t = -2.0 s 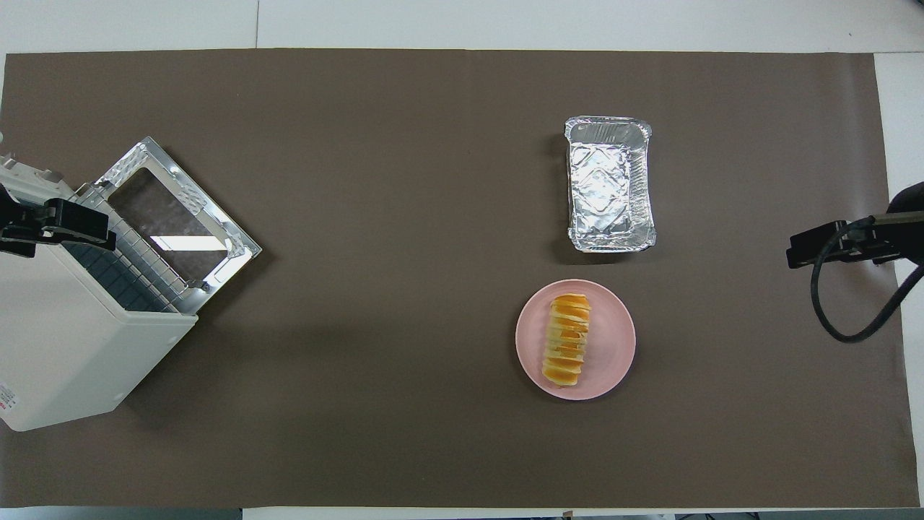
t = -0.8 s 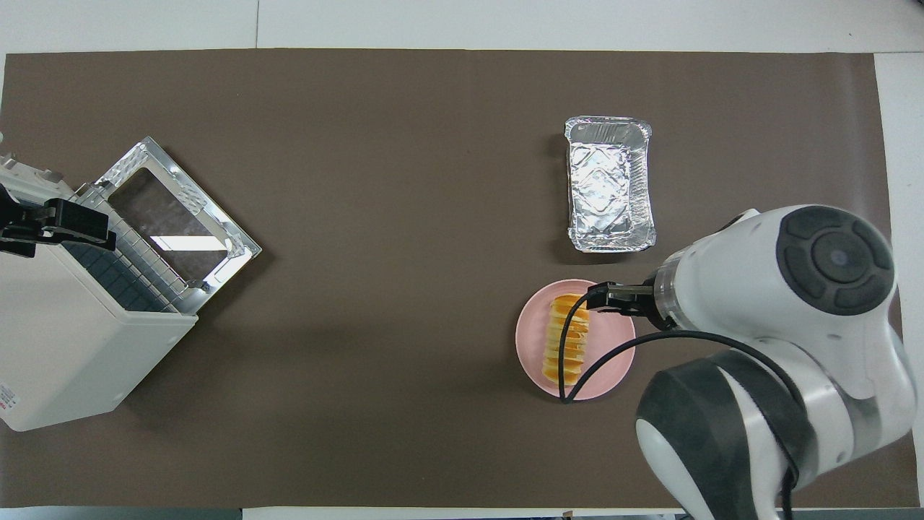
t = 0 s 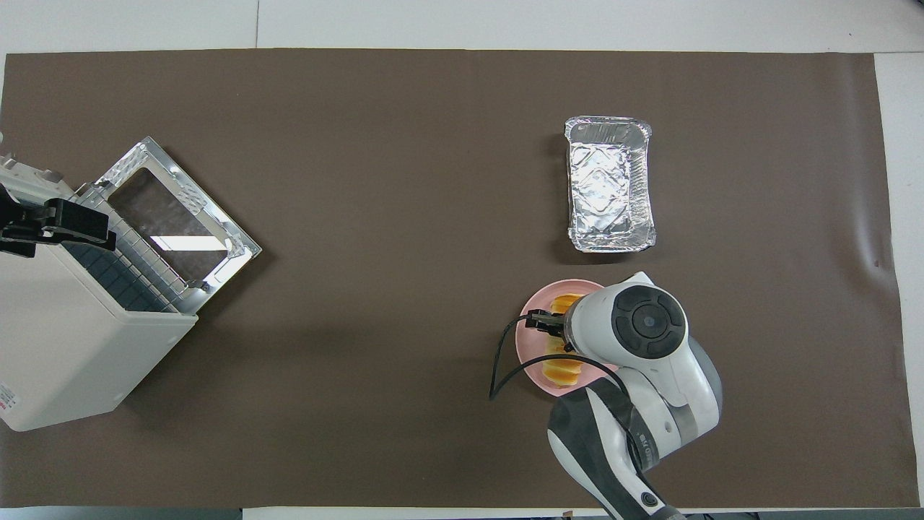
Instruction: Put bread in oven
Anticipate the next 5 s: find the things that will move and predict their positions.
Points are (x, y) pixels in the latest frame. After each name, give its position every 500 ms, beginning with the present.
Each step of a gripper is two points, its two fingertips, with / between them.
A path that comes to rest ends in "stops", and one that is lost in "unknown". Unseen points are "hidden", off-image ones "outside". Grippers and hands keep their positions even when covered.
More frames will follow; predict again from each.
ridged yellow bread: (567, 339) (567, 338) (564, 318) (612, 238) (618, 189) (614, 175) (603, 171) (595, 173) stops
robot's right gripper: (596, 336)/(544, 324) (586, 335)/(549, 326) (571, 321)/(557, 317) (614, 230)/(604, 229) (620, 184)/(610, 183) (616, 171)/(608, 171) (606, 165)/(597, 165) (619, 166)/(587, 166) (640, 162)/(589, 162) (666, 162)/(614, 163) (665, 179)/(625, 183)

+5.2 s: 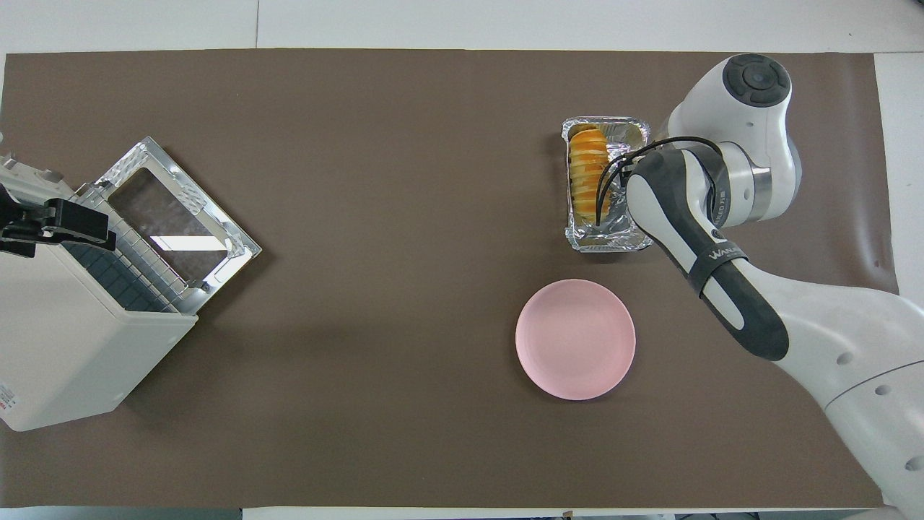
ridged yellow bread: (589, 175) (590, 176) (568, 175) (462, 196) (373, 226) (368, 237) stops
aluminium foil tray: (608, 183) (608, 185) (585, 183) (473, 207) (379, 239) (377, 250) stops
robot's left gripper: (106, 240)/(29, 247) (106, 240)/(29, 247) (106, 240)/(29, 247) (106, 240)/(29, 247) (106, 240)/(29, 247) (106, 240)/(29, 247) (106, 240)/(29, 247) (106, 240)/(30, 247) (228, 212)/(154, 214) (375, 227)/(316, 226) (415, 254)/(361, 253)
robot's right gripper: (658, 182)/(631, 185) (641, 181)/(640, 181) (627, 174)/(626, 174) (491, 205)/(489, 205) (417, 236)/(416, 236) (416, 251)/(415, 251) (439, 242)/(400, 235) (548, 196)/(492, 178) (690, 192)/(626, 187) (817, 199)/(749, 208) (854, 247)/(779, 256)

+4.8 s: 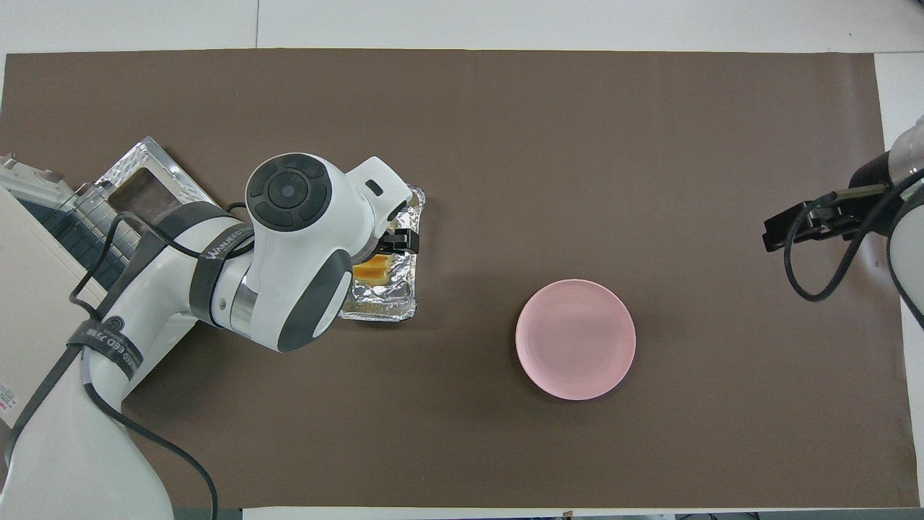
ridged yellow bread: (368, 237) hidden hidden (368, 237) hidden (280, 207) (160, 212) (108, 231) (87, 249) stops
aluminium foil tray: (377, 250) (377, 250) (377, 250) (378, 251) (368, 249) (282, 220) (165, 220) (115, 236) (93, 246) stops
robot's left gripper: (397, 245)/(341, 244) (425, 261)/(380, 260) (420, 260)/(395, 260) (417, 258)/(414, 258) (407, 251)/(406, 252) (299, 189)/(298, 190) (192, 176)/(191, 176) (144, 195)/(143, 196) (117, 220)/(116, 220) (123, 231)/(121, 232) (135, 210)/(99, 232)
robot's right gripper: (843, 231)/(770, 242) (865, 251)/(790, 256) (879, 244)/(800, 250) stops

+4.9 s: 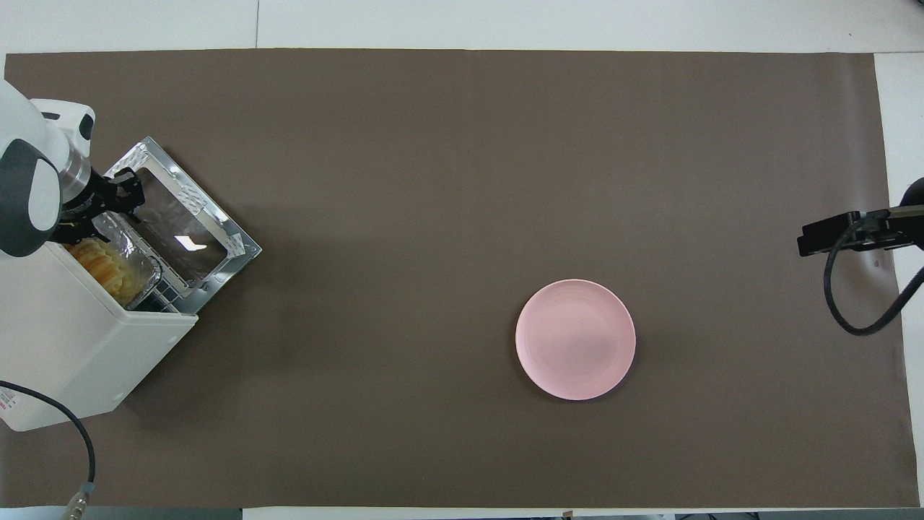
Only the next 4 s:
robot's left gripper: (133, 215)/(102, 233) (148, 156)/(91, 188) (109, 195)/(34, 214) (76, 251)/outside (83, 250)/(4, 252) (83, 251)/(3, 252) (95, 251)/(16, 251) stops

